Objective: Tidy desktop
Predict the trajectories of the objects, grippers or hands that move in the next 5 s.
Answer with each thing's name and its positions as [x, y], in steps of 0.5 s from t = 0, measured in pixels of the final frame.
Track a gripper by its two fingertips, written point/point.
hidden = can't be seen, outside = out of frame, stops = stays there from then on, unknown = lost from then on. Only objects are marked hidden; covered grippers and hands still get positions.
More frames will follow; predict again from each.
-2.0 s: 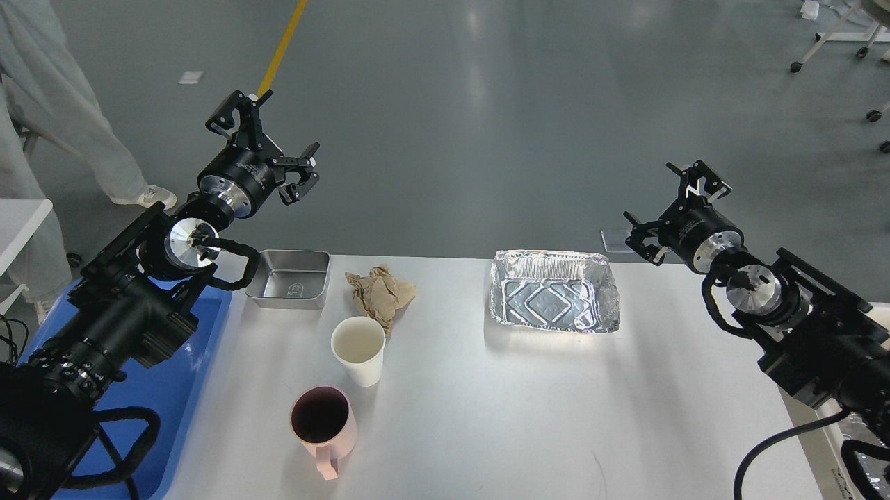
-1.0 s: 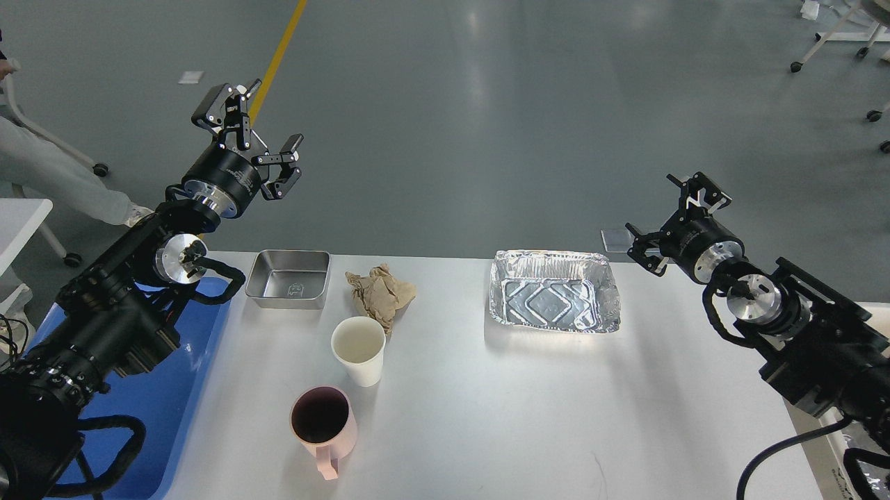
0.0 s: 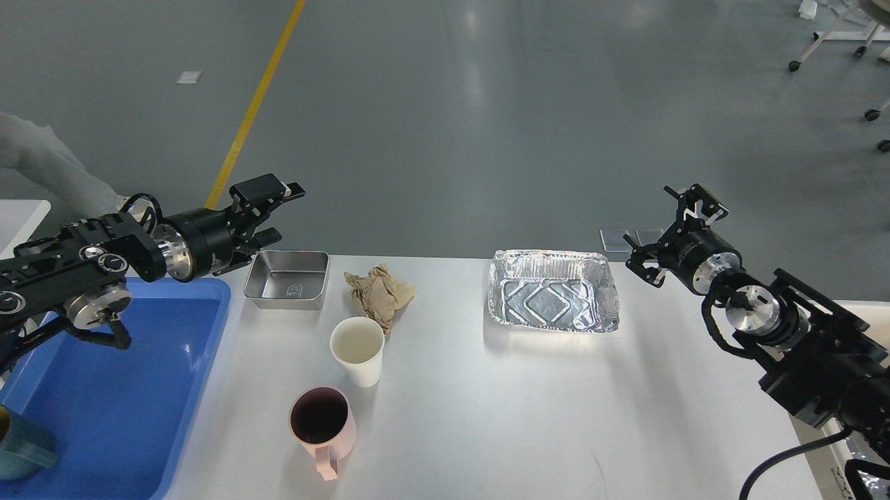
robot's left gripper: [303, 189]/[282, 230] [261, 221]/[225, 251] [242, 301]/[192, 309] [253, 344]/[202, 333] [306, 393]/[262, 369] [330, 407]/[289, 383] [333, 404]/[293, 380] [299, 336]/[251, 330] [198, 262]/[145, 279] [194, 255]/[141, 271] [317, 384]/[268, 377]

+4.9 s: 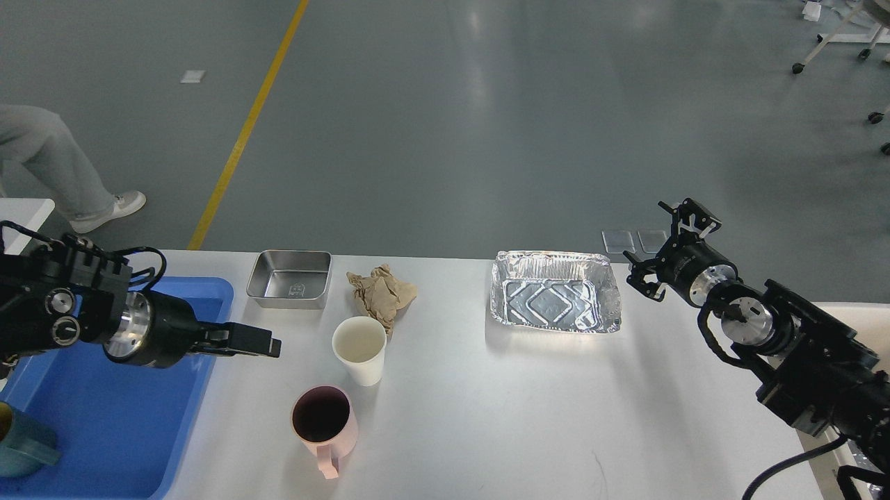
pink mug: [324, 428] [328, 431] [328, 432] [327, 436] [326, 441] [322, 433] [308, 376] [279, 282] [219, 267] [184, 313] [139, 360]
robot's left gripper: [300, 369]/[250, 365] [353, 412]/[309, 395] [336, 395]/[291, 381] [336, 415]/[298, 399] [308, 416]/[308, 415] [306, 417]/[306, 417] [294, 364]/[294, 364] [261, 263]/[261, 263] [189, 241]/[189, 241] [150, 298]/[149, 298] [120, 386]/[120, 386]

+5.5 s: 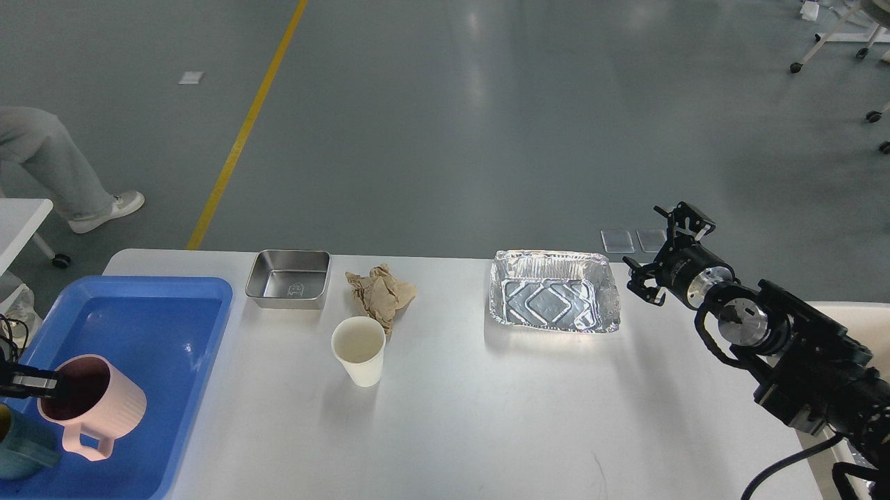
pink mug: [93, 403] [87, 434] [102, 438] stops
robot's left gripper: [61, 388]/[60, 388] [53, 424]/[52, 424] [88, 421]/[56, 419] [136, 388]/[87, 391] [178, 211]/[136, 228] [102, 50]/[68, 91] [70, 28]/[38, 73] [103, 31]/[68, 74] outside/[15, 8] [112, 79]/[76, 117] [135, 171]/[86, 191]
robot's right gripper: [654, 207]/[626, 253] [655, 211]/[627, 257] [655, 212]/[628, 258] [654, 209]/[627, 255] [646, 208]/[619, 254] [645, 206]/[618, 252] [635, 202]/[609, 248] [626, 204]/[601, 250] [622, 202]/[598, 249] [616, 206]/[592, 253] [613, 209]/[591, 256]

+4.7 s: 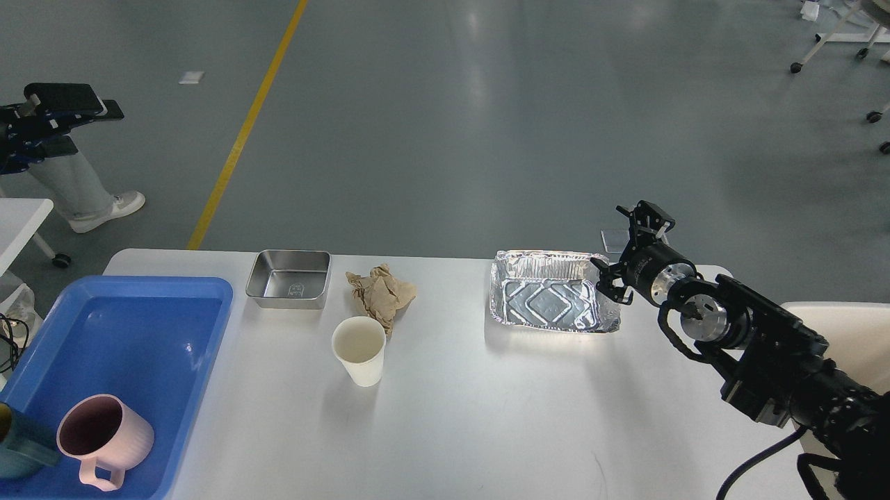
robot's left gripper: [117, 109]/[75, 140] [160, 192]/[109, 205] [199, 229]/[149, 236] [223, 242]/[175, 253] [256, 268]/[212, 277] [269, 272]/[237, 280] [274, 273]/[241, 281] [267, 265]/[238, 286] [261, 262]/[238, 295] [283, 275]/[266, 307] [289, 273]/[279, 297]
robot's right gripper: [617, 207]/[593, 254] [612, 210]/[590, 257] [615, 213]/[593, 260] [617, 217]/[595, 264] [617, 222]/[596, 269] [620, 225]/[598, 272] [624, 226]/[602, 273] [623, 224]/[601, 271] stops

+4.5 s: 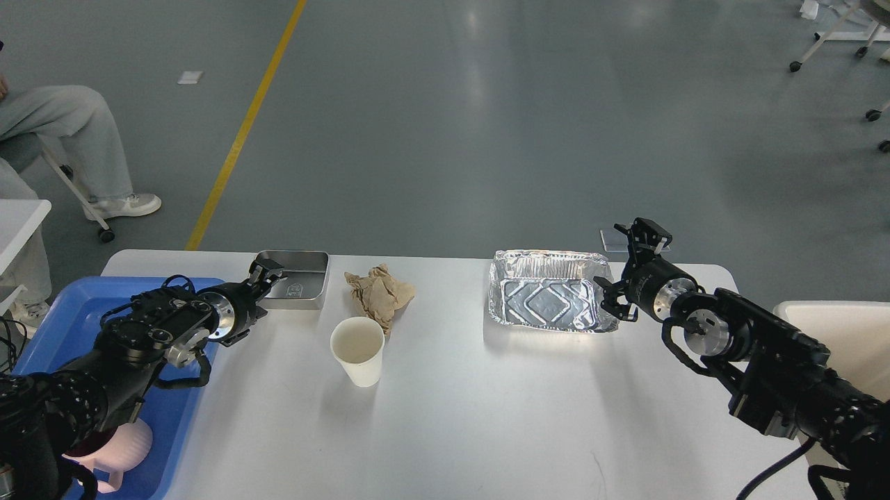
small steel tray: [289, 278] [290, 277] [291, 277] [295, 277] [303, 277] [311, 278] [309, 268] [288, 240] [261, 204] [199, 144] [140, 158]
robot's left gripper: [282, 275]/[264, 307] [289, 273]/[279, 297] [285, 293]/[281, 307] [280, 294]/[278, 301] [281, 297]/[281, 298] [287, 304]/[287, 304] [286, 291]/[286, 291] [254, 254]/[254, 254] [228, 223]/[228, 223] [159, 148]/[159, 148] [94, 161]/[94, 161]

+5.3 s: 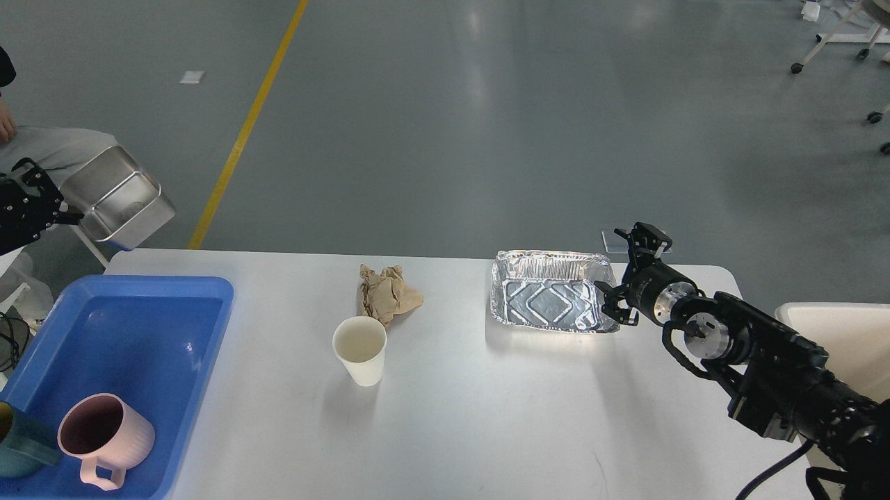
small steel tray: [117, 199] [79, 274] [90, 328] [113, 341] stops
robot's left gripper: [72, 224]/[72, 224] [35, 312]/[35, 312] [51, 360]/[51, 360] [78, 356]/[68, 369] [84, 271]/[72, 320] [145, 283]/[130, 329] [184, 214]/[165, 262] [157, 169]/[141, 219] [175, 114]/[187, 168] [123, 116]/[146, 167] [197, 146]/[222, 194]

